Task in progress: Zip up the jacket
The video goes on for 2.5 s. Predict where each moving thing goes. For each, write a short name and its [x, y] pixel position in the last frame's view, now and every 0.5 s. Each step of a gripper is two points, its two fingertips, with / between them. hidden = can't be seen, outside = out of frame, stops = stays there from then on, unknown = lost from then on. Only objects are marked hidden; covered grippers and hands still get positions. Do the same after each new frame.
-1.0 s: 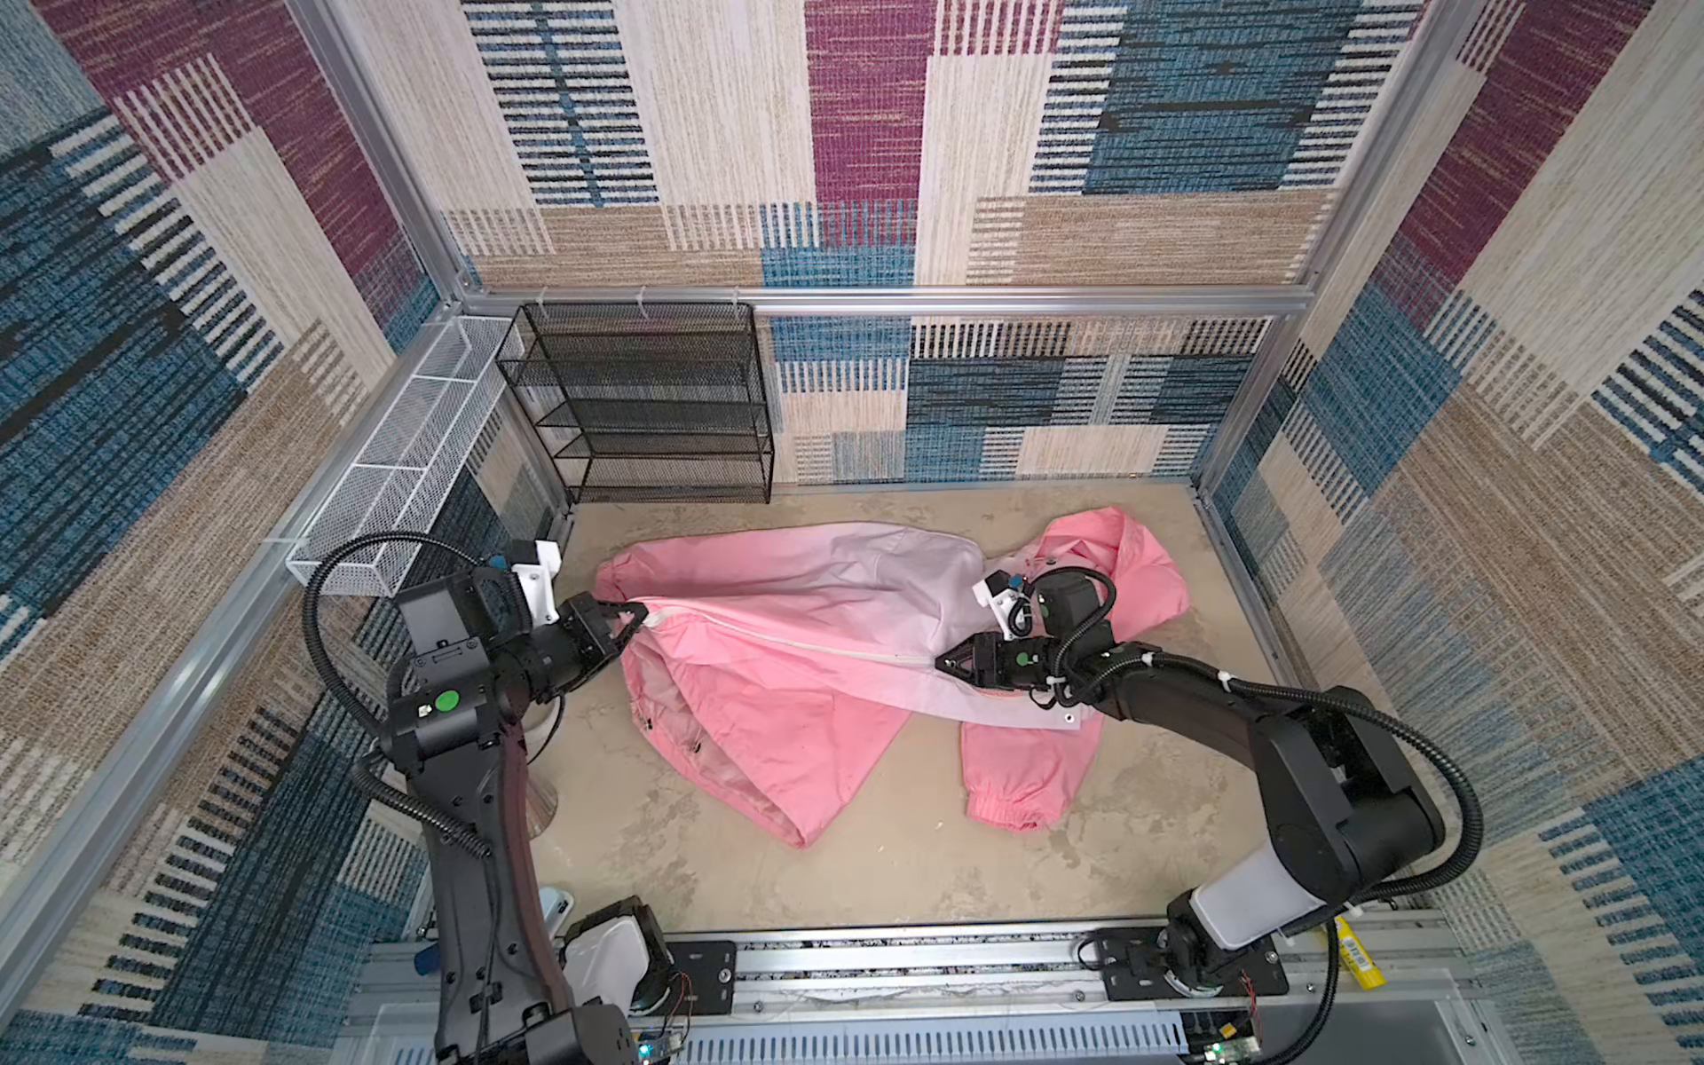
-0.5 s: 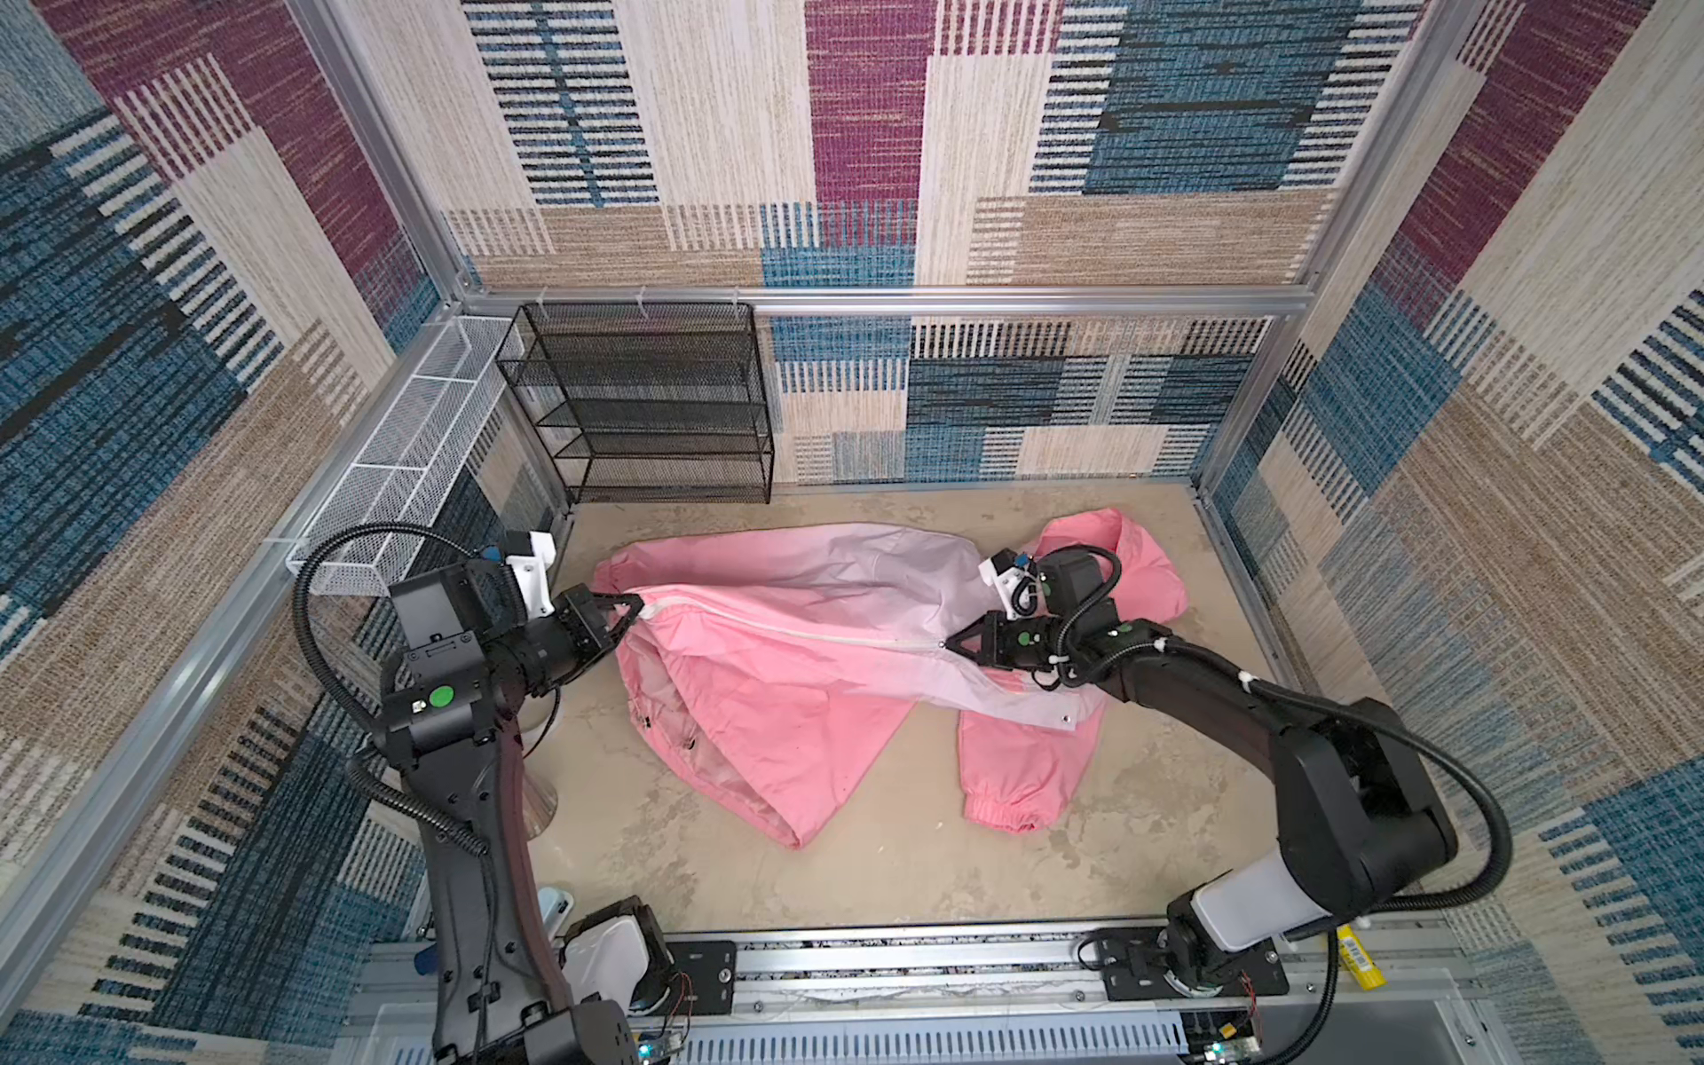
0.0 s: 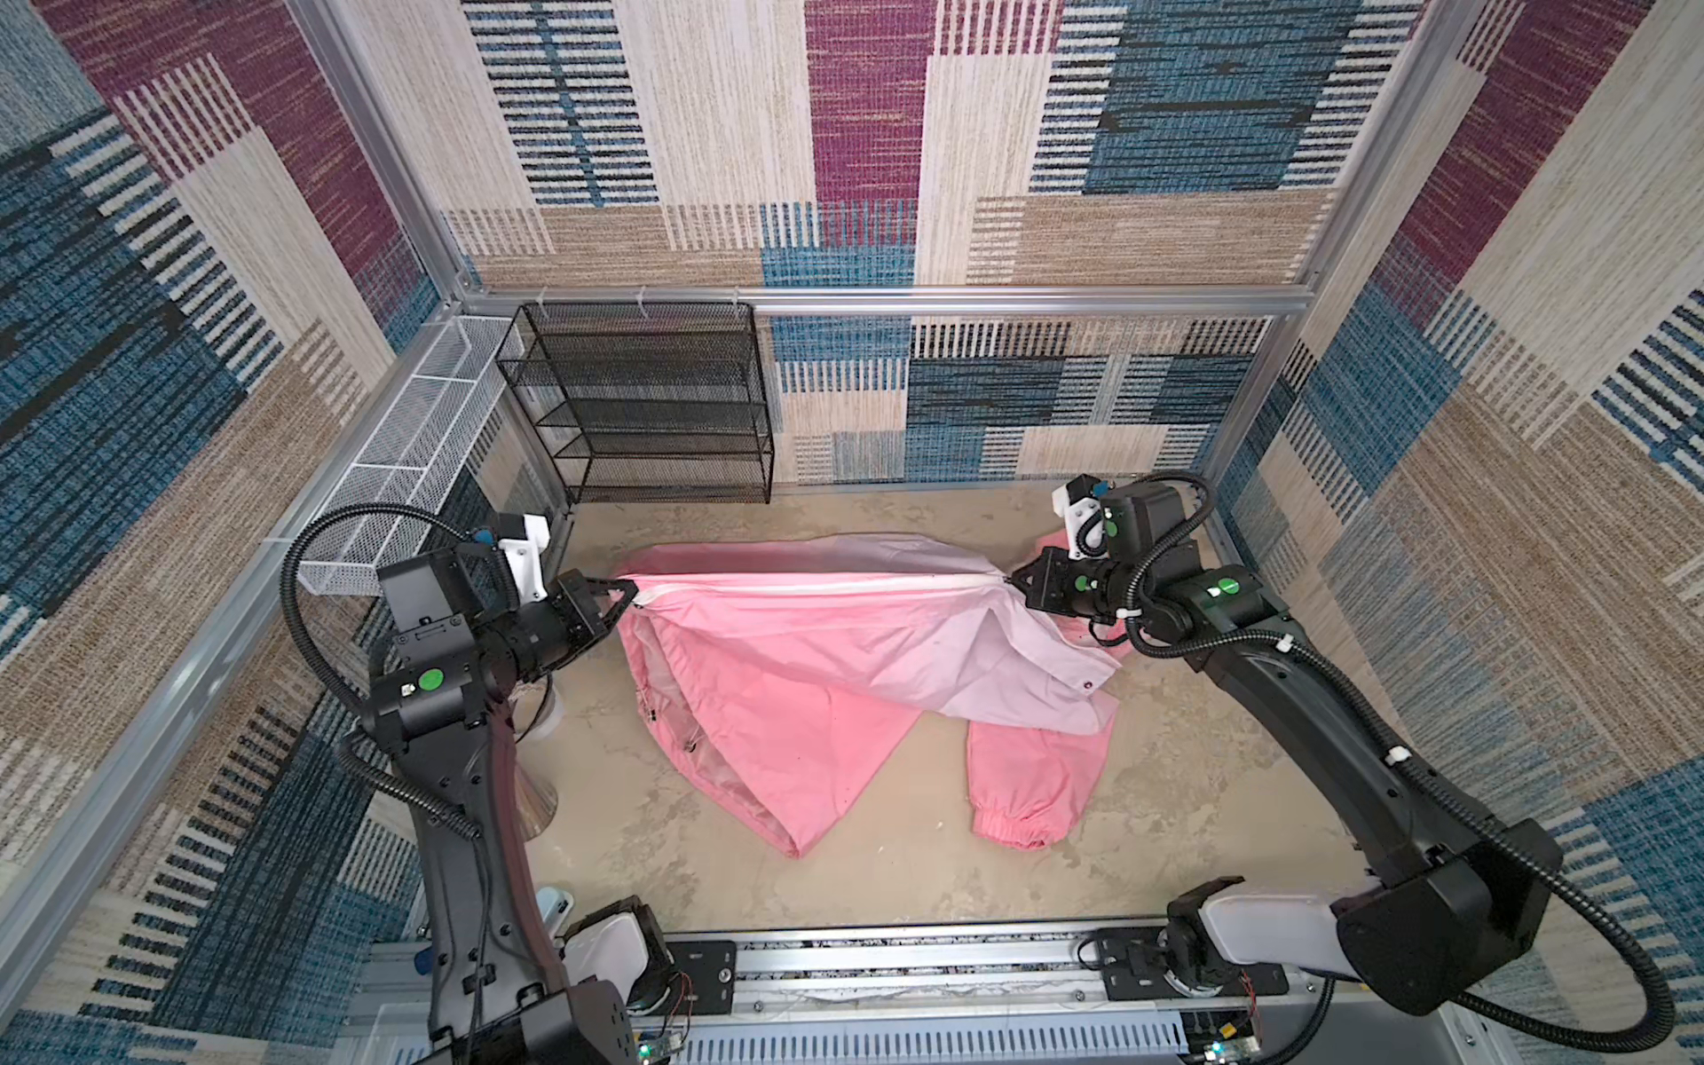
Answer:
pink and lilac jacket: [868, 676] [870, 686] [884, 696] [894, 696] stops
robot's left gripper: [628, 589]/[630, 587] [596, 593]/[599, 591] [632, 629]/[634, 627] [681, 684]/[684, 682] [616, 667]/[674, 635] [642, 659]/[709, 659]
robot's right gripper: [1016, 577]/[1017, 577] [1071, 567]/[1072, 568] [1129, 603]/[1130, 604] [1146, 654]/[1148, 655] [1130, 592]/[1199, 619] [1137, 634]/[1208, 653]

